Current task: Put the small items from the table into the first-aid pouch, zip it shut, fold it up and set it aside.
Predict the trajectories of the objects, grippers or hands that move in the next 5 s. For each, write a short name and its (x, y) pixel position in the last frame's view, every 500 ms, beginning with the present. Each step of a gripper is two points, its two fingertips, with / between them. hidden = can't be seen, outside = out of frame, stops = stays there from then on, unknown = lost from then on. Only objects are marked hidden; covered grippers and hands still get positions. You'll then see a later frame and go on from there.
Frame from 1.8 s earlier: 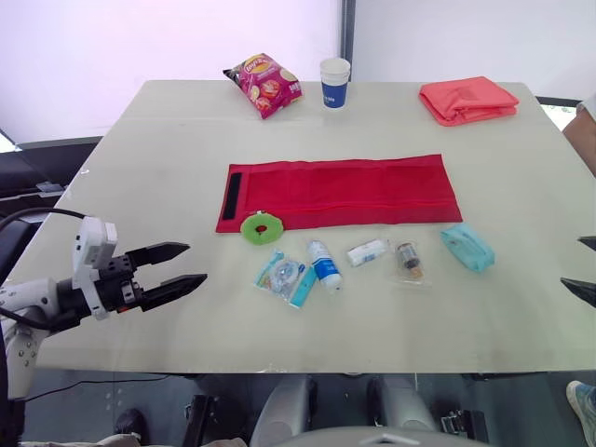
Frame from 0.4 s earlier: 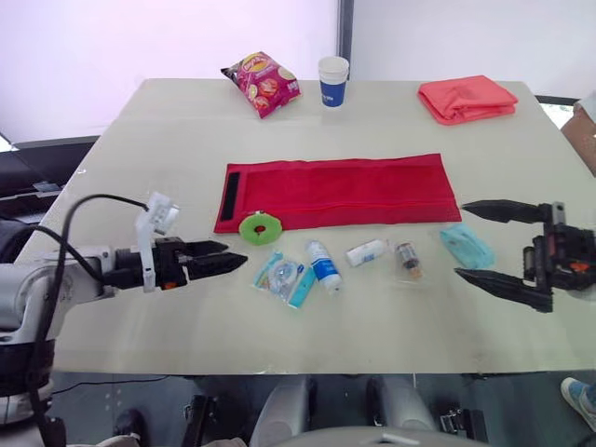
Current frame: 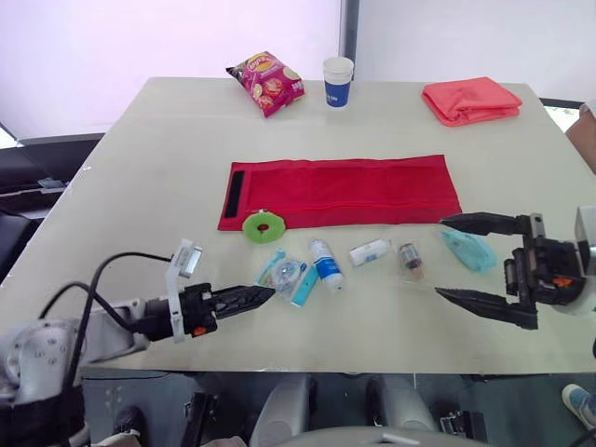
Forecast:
clear and blue plastic packet: (288, 277) (291, 277) (293, 277) (296, 269) (287, 260) (289, 228) (323, 186) (332, 180) (341, 176) (377, 194) (399, 212)
bandage roll with blue label: (327, 264) (330, 264) (332, 264) (340, 259) (344, 256) (342, 256) (338, 256) (334, 255) stops
left gripper: (272, 290)/(277, 291) (285, 278)/(288, 281) (294, 258)/(296, 263) (286, 256)/(287, 260) (272, 249)/(272, 252) (276, 211)/(277, 213) (308, 165)/(309, 168) (316, 161)/(317, 164) (307, 174)/(309, 177) (246, 186)/(261, 200) (230, 180)/(250, 206)
right gripper: (439, 221)/(434, 289) (436, 226)/(436, 296) (437, 226)/(436, 295) (439, 223)/(435, 291) (435, 215)/(429, 281) (400, 207)/(387, 251) (346, 198)/(332, 209) (328, 181)/(325, 184) (340, 175)/(338, 177) (375, 195)/(373, 198) (396, 215)/(393, 218)

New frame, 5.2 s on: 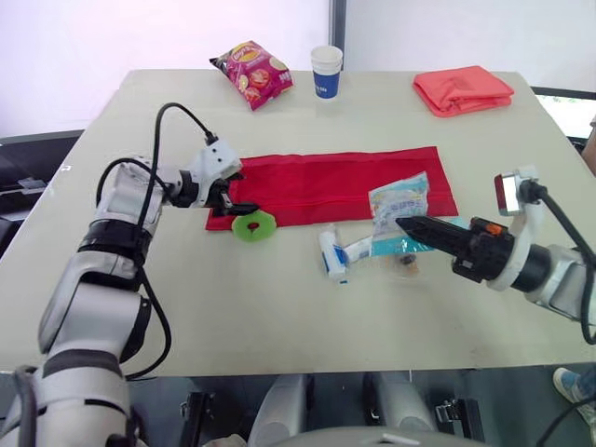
red first-aid pouch: (332, 188) (334, 185) (337, 183) (347, 186) (358, 190) (358, 189) (345, 192) (338, 191) stops
clear and blue plastic packet: (400, 215) (395, 211) (371, 209) (330, 219) (295, 232) (293, 231) (294, 230) (296, 228) (295, 228) (285, 222) (277, 214)
bandage roll with blue label: (332, 255) (335, 254) (334, 254) (331, 256) (329, 258) (327, 259) (329, 251) (324, 257) (322, 259) (317, 259) (317, 259)
left gripper: (243, 176)/(260, 207) (263, 191)/(269, 202) (273, 193)/(275, 196) (285, 197)/(287, 200) (298, 208)/(299, 210) (296, 212)/(297, 215) (293, 214)/(295, 217) (292, 213)/(294, 216) (292, 212)/(294, 215) (289, 210)/(291, 213) (288, 207)/(290, 210)
right gripper: (398, 218)/(395, 221) (392, 214)/(390, 217) (367, 211)/(364, 213) (326, 217)/(324, 220) (291, 226)/(289, 229) (289, 226)/(287, 228) (298, 221)/(295, 224) (314, 215)/(312, 218) (305, 229)/(303, 232) (284, 221)/(282, 224) (275, 216)/(273, 219)

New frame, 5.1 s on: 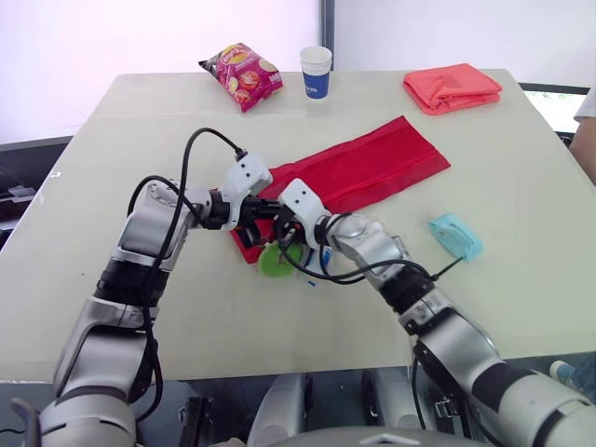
red first-aid pouch: (338, 186) (337, 186) (328, 190) (312, 197) (303, 189) (310, 189) (310, 189) (315, 190) (319, 192) stops
bandage roll with blue label: (319, 259) (316, 260) (320, 261) (325, 264) (333, 264) (337, 264) (337, 264) (337, 264) (334, 264) (329, 264) (331, 248)
left gripper: (289, 207)/(291, 210) (286, 208)/(288, 211) (276, 214)/(278, 217) (262, 224)/(264, 227) (237, 206)/(239, 209) (270, 182)/(284, 206) (292, 191)/(297, 200) (307, 195)/(309, 197) (313, 196)/(315, 199) stops
right gripper: (275, 216)/(273, 219) (273, 214)/(272, 217) (301, 198)/(292, 215) (359, 173)/(339, 213) (440, 180)/(415, 224) (480, 181)/(453, 230) (466, 186)/(438, 234) (436, 210)/(410, 254) (382, 245)/(356, 275) (333, 264)/(304, 281) (339, 261)/(327, 267)

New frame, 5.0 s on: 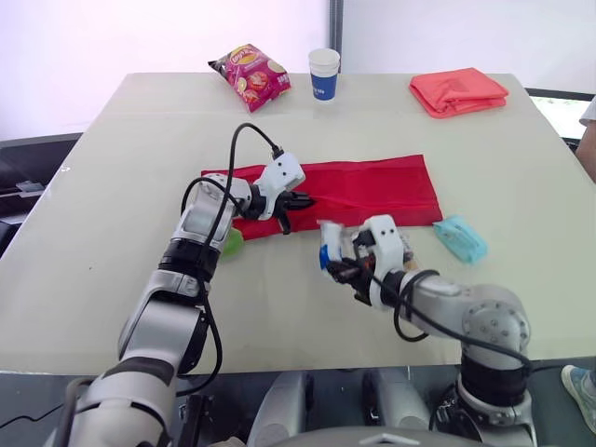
bandage roll with blue label: (331, 248) (326, 231) (314, 215) (312, 212) (310, 208) (310, 206) (309, 196) (312, 194) (316, 192) (321, 189) (327, 186)
small white gauze roll: (372, 236) hidden hidden hidden (370, 242) hidden (367, 244) stops
left gripper: (315, 200)/(317, 203) (314, 206)/(316, 209) (309, 209)/(311, 211) (313, 207)/(315, 209) (317, 205)/(319, 208) (317, 206)/(319, 208) (319, 207)/(321, 210) (320, 208)/(322, 211) (322, 207)/(324, 209) (325, 203)/(327, 206) (328, 200)/(330, 203)
right gripper: (339, 261)/(327, 267) (325, 238)/(321, 244) (313, 223)/(310, 229) (307, 225)/(304, 230) (305, 225)/(302, 230) (316, 225)/(314, 228) (313, 212)/(311, 215) (321, 208)/(319, 211) (371, 213)/(363, 225) (445, 221)/(427, 250) (520, 229)/(491, 275)

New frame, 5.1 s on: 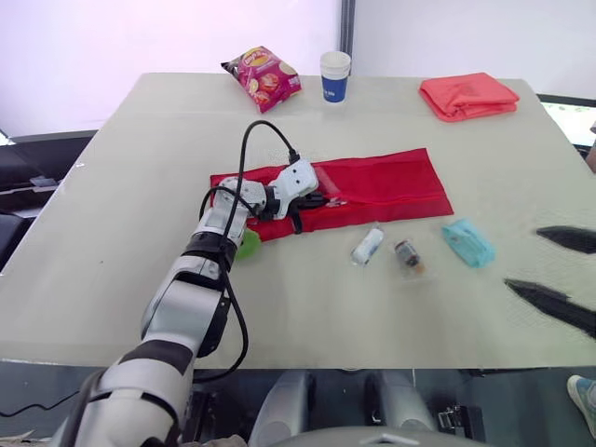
red first-aid pouch: (329, 195) (339, 195) (340, 196) (342, 196) (341, 198) (339, 202) stops
bandage roll with blue label: (328, 185) (338, 185) (339, 186) (340, 186) (337, 187) (333, 190) (330, 194) stops
small white gauze roll: (368, 245) (367, 244) (367, 242) (363, 233) (359, 224) (355, 217) (350, 212) (349, 213) (351, 207) (351, 199) (349, 192)
left gripper: (329, 199)/(331, 202) (339, 198)/(341, 201) (341, 197)/(343, 199) (341, 197)/(343, 199) (339, 200)/(340, 203) (337, 205)/(339, 208) stops
right gripper: (535, 231)/(504, 280) (403, 253)/(369, 262) (372, 245)/(345, 250) (368, 239)/(359, 242) (361, 230)/(355, 234) (353, 220)/(349, 225) (353, 212)/(340, 222) (351, 229)/(345, 235) (351, 220)/(348, 223) (351, 215)/(348, 218) (351, 213)/(348, 216)

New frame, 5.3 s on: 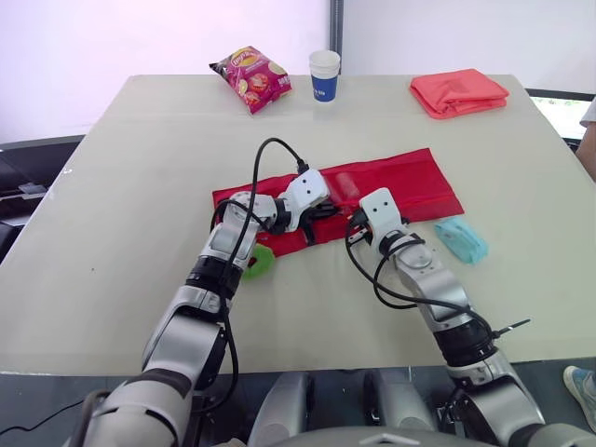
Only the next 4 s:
red first-aid pouch: (336, 205) (337, 204) (340, 202) (338, 205) (327, 211) (324, 212) (319, 209) (323, 198) (330, 196)
bandage roll with blue label: (328, 194) (329, 193) (331, 191) (329, 193) (320, 195) (317, 195) (311, 193) (315, 187) (323, 185)
small white gauze roll: (348, 188) (349, 187) (351, 185) (348, 186) (337, 188) (334, 189) (328, 187) (329, 181) (337, 179)
left gripper: (339, 208)/(341, 210) (339, 206)/(341, 208) (344, 205)/(346, 208) (345, 209)/(346, 211) (339, 210)/(341, 213) (338, 211)/(340, 214) (331, 209)/(333, 212) (326, 201)/(328, 204) (332, 198)/(334, 201)
right gripper: (351, 212)/(348, 215) (372, 208)/(363, 217) (361, 217)/(359, 220) (356, 198)/(352, 201) (346, 205)/(343, 208) (344, 205)/(341, 208) (362, 211)/(353, 220) (423, 224)/(398, 249) (533, 258)/(503, 292)

